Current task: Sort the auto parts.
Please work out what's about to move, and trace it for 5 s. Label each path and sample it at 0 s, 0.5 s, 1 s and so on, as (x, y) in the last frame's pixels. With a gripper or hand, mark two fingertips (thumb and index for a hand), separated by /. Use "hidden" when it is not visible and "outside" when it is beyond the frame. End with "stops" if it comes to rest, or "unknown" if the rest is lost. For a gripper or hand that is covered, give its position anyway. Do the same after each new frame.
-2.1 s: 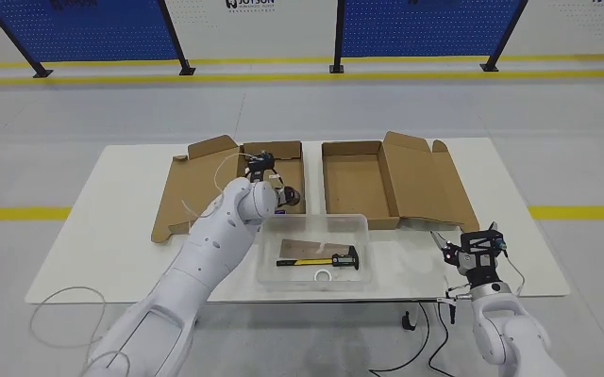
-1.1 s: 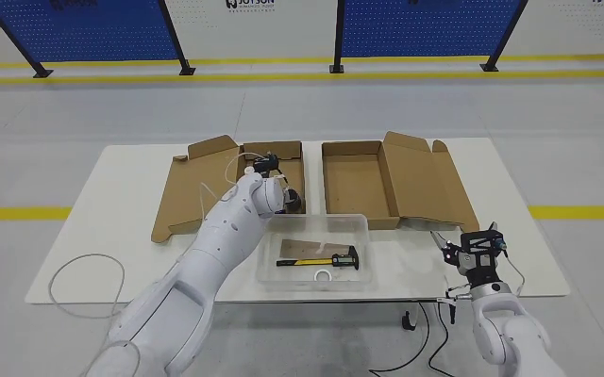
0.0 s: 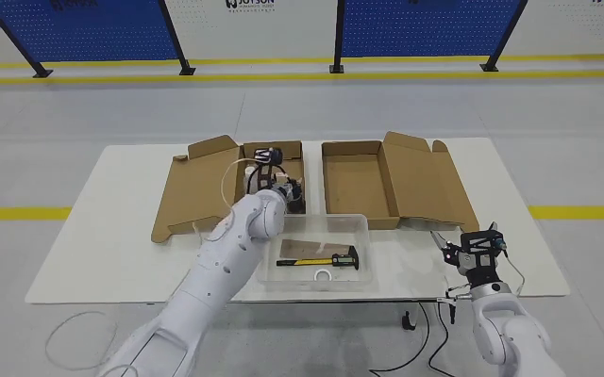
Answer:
robot's left gripper: (272, 181)/(304, 180) (244, 188)/(296, 197) (195, 210)/(253, 211) (159, 231)/(221, 225) stops
robot's right gripper: (432, 231)/(493, 224) (432, 231)/(493, 224) (432, 231)/(493, 224) (432, 231)/(493, 224) (432, 231)/(493, 224) (397, 222)/(456, 198) (382, 215)/(435, 171) (361, 235)/(400, 192) (364, 241)/(395, 194) (362, 240)/(394, 193) (334, 252)/(356, 203)

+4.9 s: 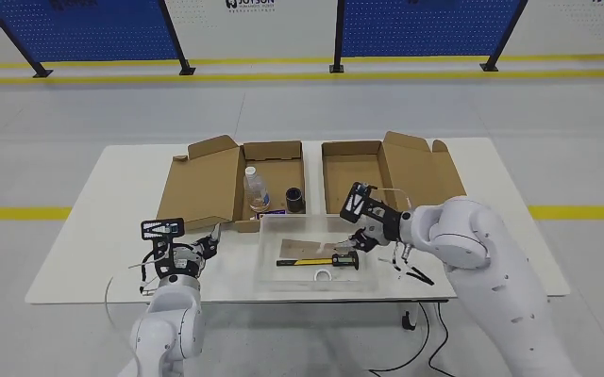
yellow and black caliper: (323, 260) (323, 260) (323, 260) (323, 260) (323, 260) (323, 260) (322, 261) (317, 254) (311, 245) (305, 236) (309, 223)
robot's right gripper: (336, 249)/(360, 199) (339, 257)/(356, 208) (340, 266)/(345, 228) (339, 259)/(341, 235) (337, 267)/(336, 244) (335, 270)/(334, 247) (335, 271)/(334, 251) (331, 263)/(331, 251) (321, 252)/(322, 240) (317, 242)/(319, 229) (322, 236)/(325, 223)

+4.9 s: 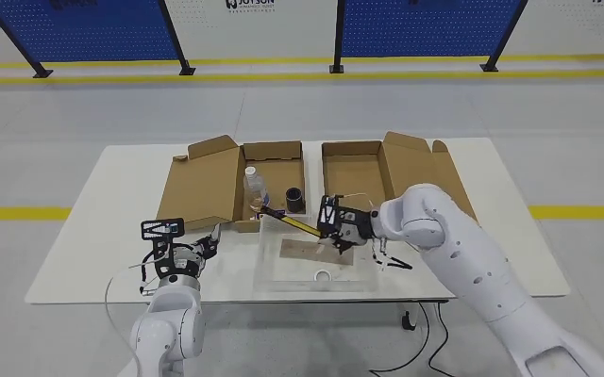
yellow and black caliper: (306, 228) (321, 202) (338, 177) (351, 170) (364, 163) (369, 170) (366, 187) (365, 192) stops
robot's right gripper: (320, 240)/(323, 226) (330, 219)/(336, 208) (342, 197)/(351, 189) (370, 170)/(380, 166) (370, 174)/(380, 171) (366, 185)/(376, 183) (361, 188)/(385, 185) (353, 175)/(390, 165) (334, 188)/(369, 159) (323, 243)/(350, 198) (323, 278)/(342, 230)

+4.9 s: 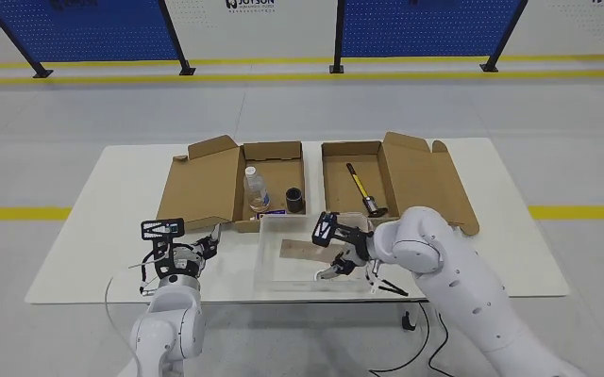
white tape ring: (323, 277) (323, 277) (322, 277) (320, 277) (320, 277) (320, 277) (320, 277) (320, 277) (319, 277) (311, 267) (307, 254)
robot's right gripper: (323, 277)/(342, 229) (324, 280)/(340, 233) (324, 282)/(337, 234) (318, 287)/(332, 238) (325, 271)/(348, 222) (337, 260)/(355, 225) (329, 272)/(340, 244) (322, 277)/(330, 256) (321, 278)/(325, 265) (313, 263)/(314, 262) (307, 247)/(307, 246)

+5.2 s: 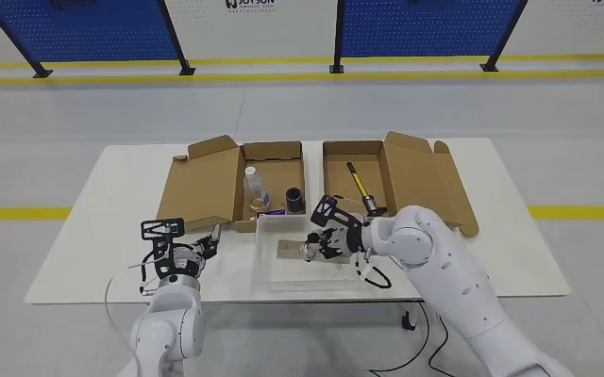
white tape ring: (309, 251) (312, 244) (319, 234) (337, 213) (363, 193) (372, 194) (365, 200) (360, 205) stops
human hand: outside outside outside outside outside (590, 263)/(597, 276) (586, 269)/(594, 281) (584, 276)/(593, 288) (583, 278)/(594, 290) outside outside
robot's right gripper: (308, 245)/(309, 244) (313, 242)/(313, 241) (318, 231)/(318, 230) (341, 208)/(342, 207) (368, 180)/(368, 179) (382, 191)/(383, 191) (370, 196)/(371, 195) (364, 202)/(367, 201) (360, 206)/(367, 202) (341, 178)/(367, 164) (348, 177)/(388, 157)

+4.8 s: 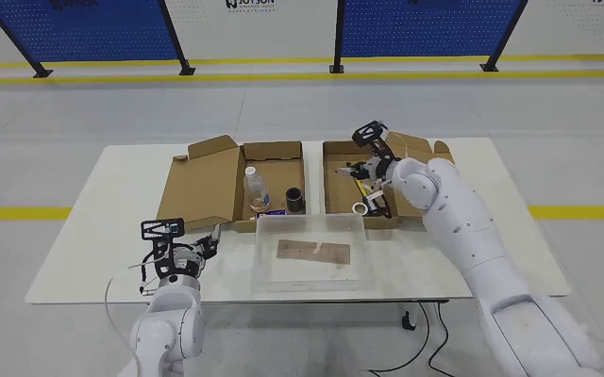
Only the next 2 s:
robot's right gripper: (338, 171)/(375, 151) (372, 192)/(415, 172) (423, 212)/(471, 197) (438, 215)/(494, 202) (438, 215)/(494, 202)

